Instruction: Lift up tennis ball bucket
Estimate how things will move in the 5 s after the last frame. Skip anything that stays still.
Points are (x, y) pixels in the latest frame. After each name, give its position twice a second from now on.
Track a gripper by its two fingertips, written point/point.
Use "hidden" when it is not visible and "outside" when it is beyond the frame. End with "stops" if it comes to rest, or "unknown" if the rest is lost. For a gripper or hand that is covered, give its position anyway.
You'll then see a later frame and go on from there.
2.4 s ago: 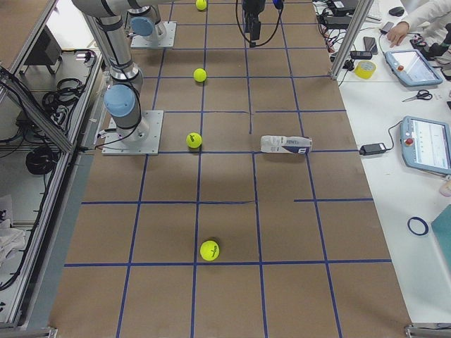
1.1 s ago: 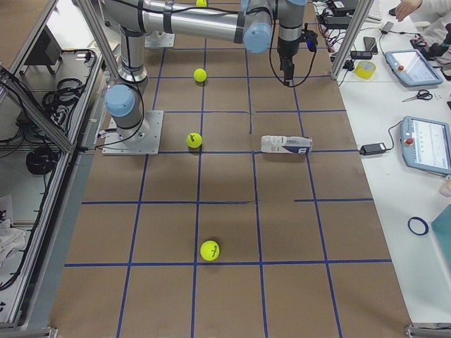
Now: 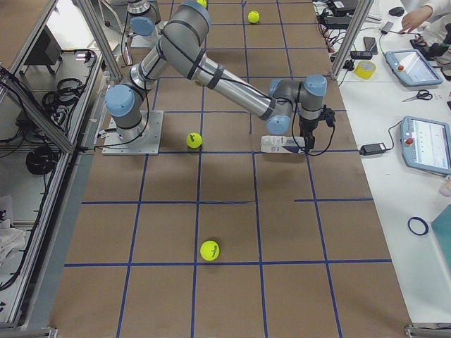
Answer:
white tennis ball can: (286, 144) (286, 144) (286, 142) (285, 133) (285, 125) (281, 100) (276, 75) (269, 69) (261, 64) (256, 61) (255, 62)
robot's right gripper: (303, 137)/(307, 151) (302, 141)/(307, 155) (300, 145)/(305, 159) (301, 146)/(305, 157) (301, 124)/(306, 135) (295, 91)/(303, 98) (284, 65)/(295, 67) (271, 56)/(283, 55) (256, 54)/(267, 52) (247, 53)/(257, 50) (244, 54)/(259, 52)

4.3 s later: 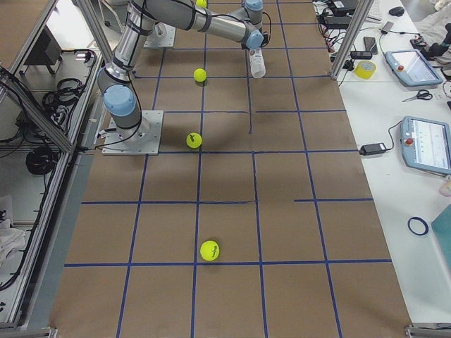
white tennis ball can: (256, 61) (255, 61) (256, 62) (259, 61) (268, 61) (279, 61) (281, 61) (282, 61) (282, 60) (282, 58) (283, 55)
robot's left gripper: outside outside outside outside outside (263, 21)/(266, 23) (280, 30)/(284, 29) (289, 39)/(294, 33) (284, 47)/(290, 40) (283, 49)/(288, 43) (284, 47)/(287, 44)
robot's right gripper: (249, 52)/(259, 50) (244, 53)/(258, 50) (246, 53)/(261, 52) (252, 54)/(268, 54) (262, 51)/(277, 55) (269, 53)/(282, 62) (277, 59)/(288, 70) (268, 50)/(276, 63) (255, 44)/(260, 57) (246, 39)/(252, 52) (242, 39)/(249, 51)

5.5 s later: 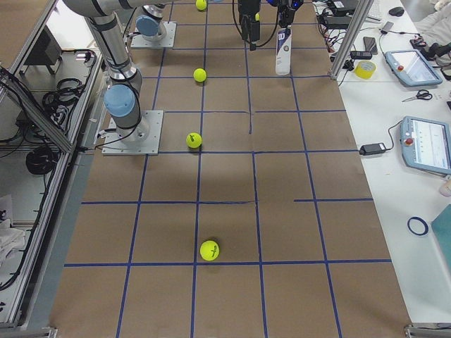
white tennis ball can: (283, 51) (283, 46) (281, 44) (278, 43) stops
robot's left gripper: (288, 35)/(288, 35) (288, 30)/(288, 30) (282, 30)/(282, 30) (278, 33)/(278, 33) (276, 30)/(276, 34) (267, 2)/(267, 12) outside outside outside outside outside
robot's right gripper: (245, 41)/(252, 50) (244, 33)/(251, 44) (244, 29)/(248, 42) (245, 32)/(248, 45) stops

